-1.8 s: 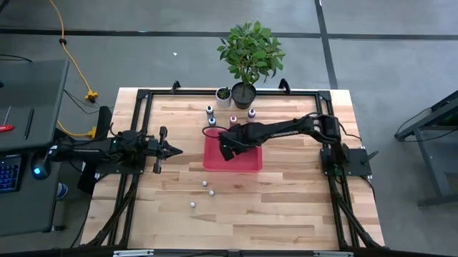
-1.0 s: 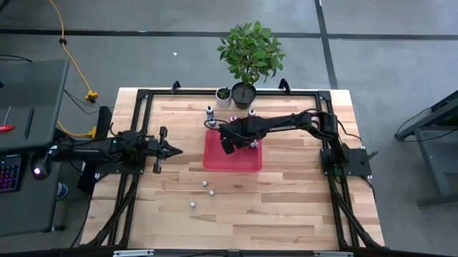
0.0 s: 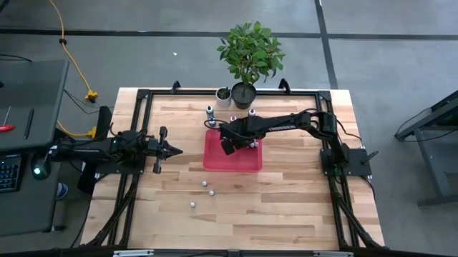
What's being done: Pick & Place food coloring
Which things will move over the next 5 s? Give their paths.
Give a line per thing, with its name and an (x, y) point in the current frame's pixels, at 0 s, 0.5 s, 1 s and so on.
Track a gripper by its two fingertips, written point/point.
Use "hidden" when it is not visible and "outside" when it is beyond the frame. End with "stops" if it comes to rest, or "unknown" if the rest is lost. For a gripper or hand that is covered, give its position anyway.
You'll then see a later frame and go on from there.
robot's right gripper: (239, 143)/(242, 142) (239, 143)/(243, 141) (238, 143)/(243, 140) (239, 140)/(243, 138) (229, 148)/(233, 144) (229, 161)/(231, 156) (224, 193)/(224, 187) (212, 197)/(212, 191) (215, 196)/(216, 191) (213, 195)/(213, 189) (211, 196)/(212, 190)

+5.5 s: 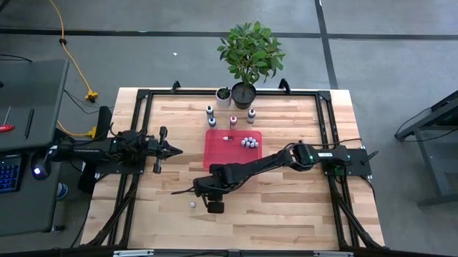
robot's right gripper: (211, 195)/(211, 190) (211, 196)/(211, 191) (211, 195)/(211, 192) (210, 194)/(210, 192) (211, 181)/(211, 179) (226, 149)/(227, 147) (226, 149)/(227, 147) (228, 148)/(229, 146) (236, 138)/(238, 138) (233, 143)/(235, 142) (234, 142)/(236, 142)

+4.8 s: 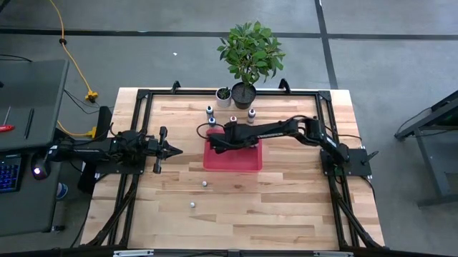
robot's right gripper: (234, 142)/(235, 142) (236, 140)/(238, 139) (236, 140)/(239, 139) (235, 141)/(238, 140) (234, 142)/(239, 140) (236, 138)/(241, 136) (229, 138)/(234, 135) (217, 153)/(221, 149) (209, 181)/(212, 175) (209, 200)/(209, 193) (204, 188)/(205, 182)

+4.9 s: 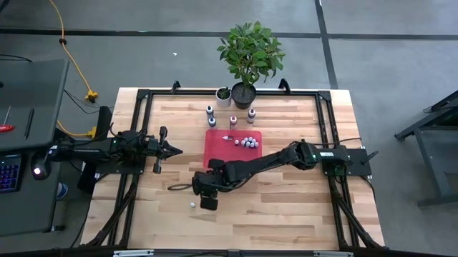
robot's right gripper: (204, 191)/(206, 184) (203, 188)/(205, 182) (203, 187)/(205, 181) (203, 188)/(206, 182) (202, 187)/(204, 181) (202, 186)/(204, 182) (203, 185)/(204, 183) (201, 189)/(202, 187) (205, 178)/(207, 176) (220, 155)/(222, 154) (222, 146)/(224, 145)

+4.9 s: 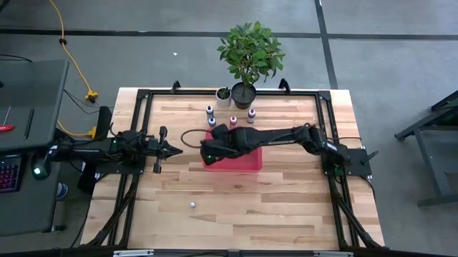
robot's right gripper: (220, 147)/(222, 146) (223, 149)/(225, 148) (226, 140)/(228, 139) (229, 139)/(231, 139) (229, 140)/(231, 139) (229, 142)/(231, 141) (228, 143)/(230, 142) (227, 144)/(230, 143) (227, 145)/(229, 144) (225, 147)/(228, 145) (224, 149)/(229, 147)

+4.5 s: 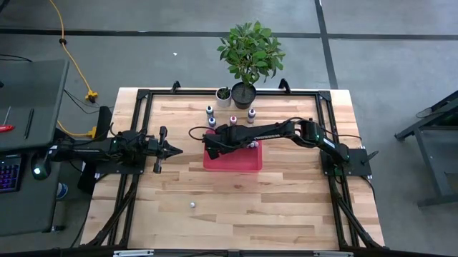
robot's right gripper: (225, 147)/(228, 145) (224, 149)/(229, 147) (224, 147)/(229, 145) (225, 145)/(230, 143) (226, 140)/(230, 138) (223, 141)/(228, 138) (215, 163)/(219, 159) (215, 184)/(219, 178) (207, 197)/(210, 192) (201, 205)/(204, 199) (204, 208)/(206, 203)

